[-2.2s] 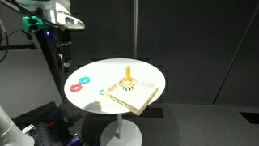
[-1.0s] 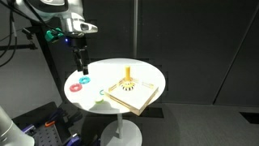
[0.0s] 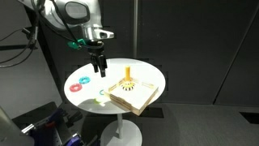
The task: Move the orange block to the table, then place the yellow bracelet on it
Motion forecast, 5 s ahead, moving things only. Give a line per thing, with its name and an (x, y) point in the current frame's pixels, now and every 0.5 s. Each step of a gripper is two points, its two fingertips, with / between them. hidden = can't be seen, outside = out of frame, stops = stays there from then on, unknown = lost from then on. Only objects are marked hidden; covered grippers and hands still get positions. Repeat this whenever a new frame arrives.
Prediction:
orange peg with striped base: (128, 80) (128, 80) (128, 80) (128, 80) (128, 80) (128, 80) (131, 78) (128, 70) (118, 64) (108, 66) (104, 72)
gripper: (103, 77)/(97, 73) (113, 77)/(108, 72) (123, 76)/(117, 71) (127, 75)/(121, 70) (130, 73)/(123, 69) (132, 71)/(127, 69) (134, 69)/(131, 67) (132, 60)/(129, 58) (121, 55)/(118, 53) (112, 57)/(109, 56) (108, 64)/(105, 62)

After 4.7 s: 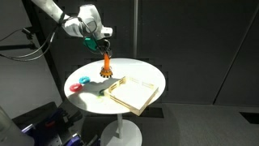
orange peg with striped base: (106, 67) (104, 74) (105, 77) (106, 80) stops
gripper: (110, 59)/(107, 57) (108, 65)/(104, 64) (107, 68)/(104, 66) (109, 70)/(102, 67) (105, 74)/(98, 70) (102, 74)/(95, 70) (101, 81)/(94, 76) (99, 86)/(93, 80) (98, 91)/(92, 86) (101, 96)/(94, 91) (101, 102)/(94, 97)

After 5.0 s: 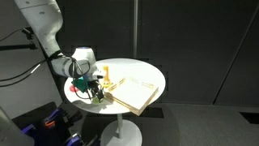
yellow-green ring bracelet: (98, 100) (97, 101) (98, 100) (100, 93) (103, 84) (106, 76) (106, 68) (106, 66) (106, 65) (106, 66) (108, 65)
gripper: (101, 102)/(94, 97) (102, 104)/(95, 98) (102, 102)/(97, 98) (103, 97)/(99, 92) (105, 87)/(101, 82) (108, 78)/(104, 74) (109, 71)/(104, 67) (109, 67)/(104, 63) (108, 67)/(104, 64) (108, 68)/(104, 64) (110, 67)/(106, 63)

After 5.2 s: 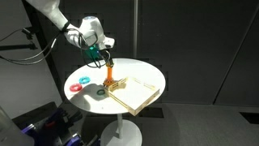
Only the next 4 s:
yellow-green ring bracelet: (110, 65) (111, 64) (110, 63) (109, 62) (108, 64) (107, 66) (108, 76) stops
gripper: (112, 67)/(107, 63) (113, 66)/(109, 63) (114, 64)/(110, 60) (110, 65)/(107, 60) (109, 66)/(106, 62) (108, 68)/(105, 64) (109, 68)/(104, 63) (106, 68)/(101, 63) (105, 63)/(99, 59)

